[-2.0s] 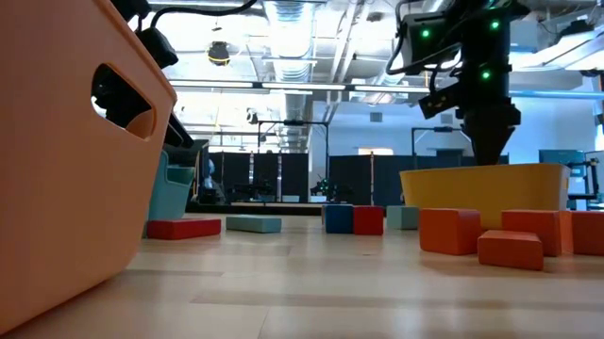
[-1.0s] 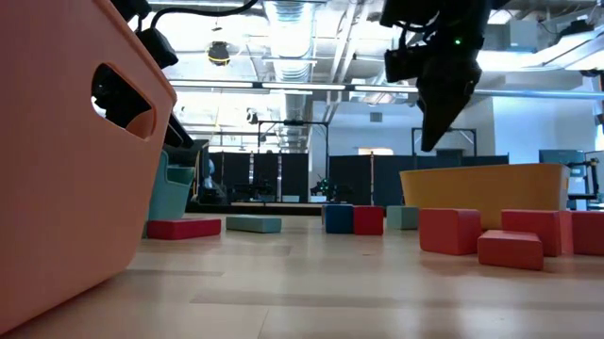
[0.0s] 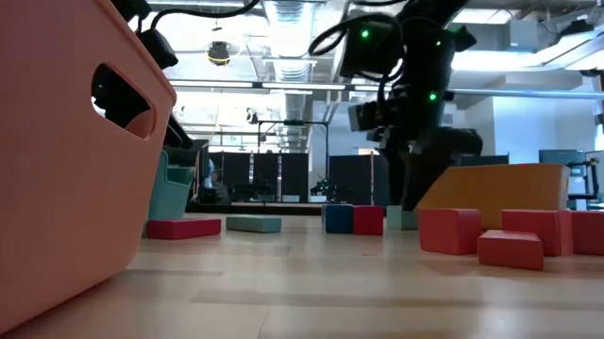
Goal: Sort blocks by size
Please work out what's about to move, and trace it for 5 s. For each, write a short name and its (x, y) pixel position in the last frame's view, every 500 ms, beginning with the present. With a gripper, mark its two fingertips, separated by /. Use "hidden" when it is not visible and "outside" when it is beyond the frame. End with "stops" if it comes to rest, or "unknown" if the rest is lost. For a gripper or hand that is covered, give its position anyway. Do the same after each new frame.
small teal cube: (402, 218) (401, 215) (399, 211) (409, 187) (442, 157) (478, 157) (487, 167) hidden hidden hidden hidden
robot's left gripper: (192, 140)/(183, 140) (192, 140)/(183, 140) (192, 140)/(183, 140) (193, 139)/(184, 139) (191, 141)/(182, 141) (191, 141)/(182, 141) (191, 141)/(182, 141) (191, 141)/(182, 140) (195, 137)/(186, 136) (222, 95)/(212, 92) (263, 137)/(249, 140)
robot's right gripper: (407, 210)/(393, 202) (403, 212)/(386, 200) (412, 237)/(395, 226) (400, 194)/(391, 190) (436, 134)/(430, 130) (479, 148)/(477, 143) (478, 169)/(477, 164) (479, 173)/(478, 167) (478, 173)/(477, 166) (466, 169)/(466, 163) (446, 133)/(447, 133)

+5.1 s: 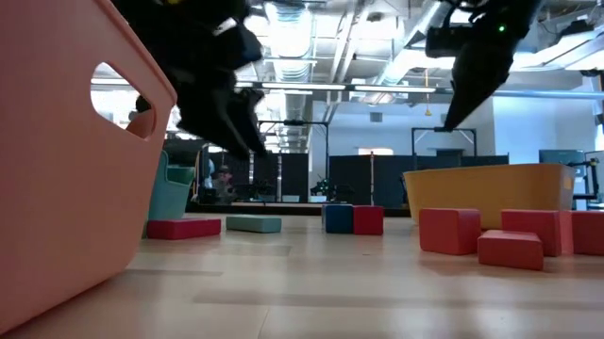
flat teal block: (254, 224) (259, 224) (262, 224) (265, 224) (267, 222) (268, 218) (255, 188) (230, 130) hidden hidden hidden
robot's left gripper: (264, 150)/(249, 154) (267, 213)/(248, 216) (271, 211)/(253, 214) (276, 208)/(257, 211) (281, 198)/(262, 202) (280, 218)/(263, 223) (266, 207)/(262, 209) (218, 108)/(214, 109) (135, 142)/(131, 142) (134, 152)/(130, 152) (138, 151)/(130, 152)
robot's right gripper: (445, 128)/(446, 129) (445, 117)/(444, 120) (445, 117)/(443, 120) (445, 117)/(443, 120) (443, 116)/(442, 119) (442, 115)/(440, 118) (438, 113)/(437, 116) (435, 111)/(434, 115) stops

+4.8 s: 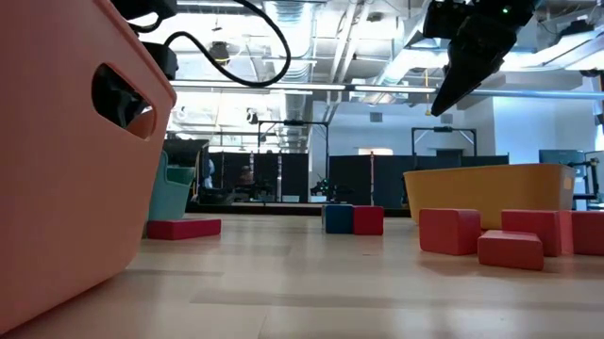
long flat red block: (184, 229) (184, 229) (184, 229) (184, 229) (184, 229) (183, 228) (176, 224) (169, 221) (163, 218) (179, 201) (209, 166)
robot's left gripper: (135, 152)/(129, 152) (148, 149)/(139, 150) (194, 115)/(187, 113) (224, 133)/(213, 125) (215, 191)/(202, 186) (209, 201)/(204, 192) (199, 222)/(199, 216) (201, 229)/(198, 225) (187, 228)/(184, 228) (218, 208)/(216, 207) (243, 169)/(241, 169)
robot's right gripper: (433, 110)/(432, 114) (435, 108)/(433, 112) (435, 108)/(433, 113) (434, 108)/(432, 112) (434, 107)/(431, 111) (433, 107)/(429, 110) (442, 133)/(437, 133) stops

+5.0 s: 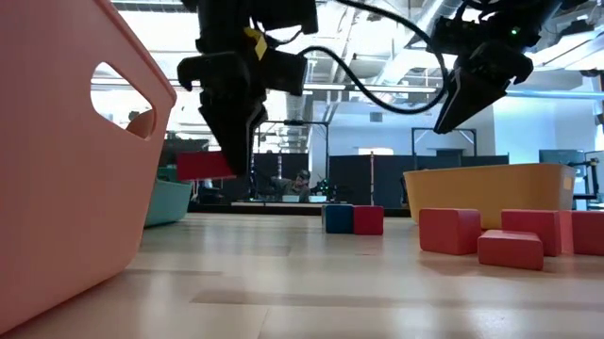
long flat red block: (209, 166) (173, 143) (137, 121) hidden hidden hidden hidden hidden hidden hidden hidden
robot's left gripper: (243, 169)/(241, 169) (199, 130)/(197, 131) (171, 115)/(170, 115) (163, 140)/(163, 140) (160, 155)/(159, 156) (164, 155)/(163, 155) (164, 155)/(163, 155) (166, 155)/(165, 156) (208, 109)/(209, 111) (240, 42)/(241, 44) (260, 56)/(261, 56)
robot's right gripper: (439, 131)/(434, 131) (439, 131)/(434, 131) (439, 131)/(434, 131) (439, 130)/(434, 131) (447, 127)/(440, 129) (452, 124)/(443, 127) (452, 124)/(443, 127) (453, 124)/(443, 127) (451, 126)/(440, 126) (450, 133)/(441, 131) (472, 141)/(460, 139)

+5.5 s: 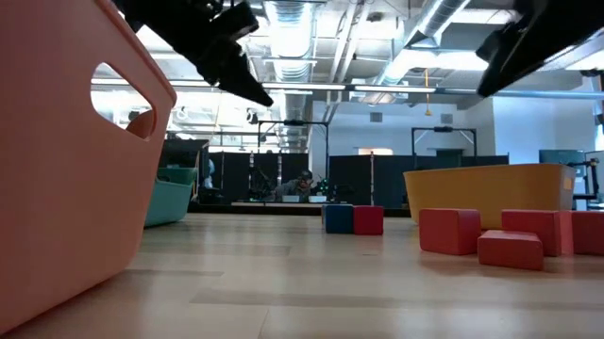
red cube: (531, 233) (531, 233) (525, 232) (517, 228) (489, 177) (460, 123) (467, 132) hidden hidden hidden hidden
short flat red block: (511, 250) (511, 250) (511, 250) (515, 239) (504, 243) (492, 249) stops
robot's left gripper: (271, 99)/(271, 99) (273, 94)/(272, 93) (275, 81)/(274, 78) (275, 81)/(273, 78) (275, 82)/(273, 78) (272, 84)/(270, 80) (266, 104)/(263, 100) (264, 97)/(261, 93) (263, 92)/(258, 88) (262, 95)/(257, 91) (238, 125)/(230, 123)
robot's right gripper: (506, 74)/(478, 95) (590, 134)/(538, 156) (549, 221)/(516, 214) (516, 250)/(491, 235) (515, 239)/(498, 230) (452, 133)/(452, 130) (462, 134)/(471, 131) (478, 172)/(486, 166) (481, 183)/(490, 178) (476, 182)/(486, 176) (451, 151)/(462, 150)

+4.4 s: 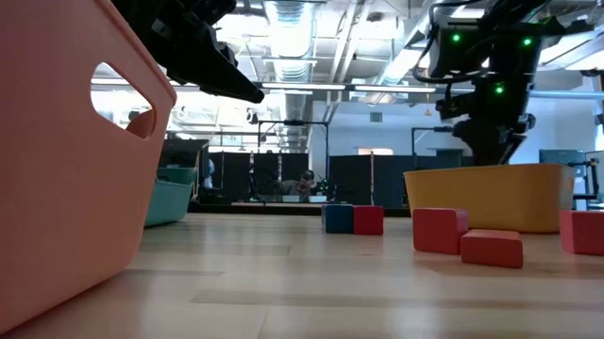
teal rectangular block: hidden hidden hidden hidden hidden hidden hidden hidden hidden (110, 95) (109, 82)
robot's left gripper: (263, 92)/(258, 88) (244, 118)/(237, 116) (164, 152)/(143, 147) (145, 156)/(104, 162) (123, 202)/(63, 210) (115, 214)/(57, 220) (119, 210)/(63, 216) (114, 209)/(79, 212) (134, 180)/(103, 182) (128, 82)/(88, 74) (122, 83)/(93, 82)
robot's right gripper: (479, 183)/(488, 177) (459, 158)/(470, 156) (433, 136)/(438, 139) (427, 131)/(433, 135) (418, 125)/(425, 131) (419, 125)/(426, 131) (419, 124)/(426, 130) stops

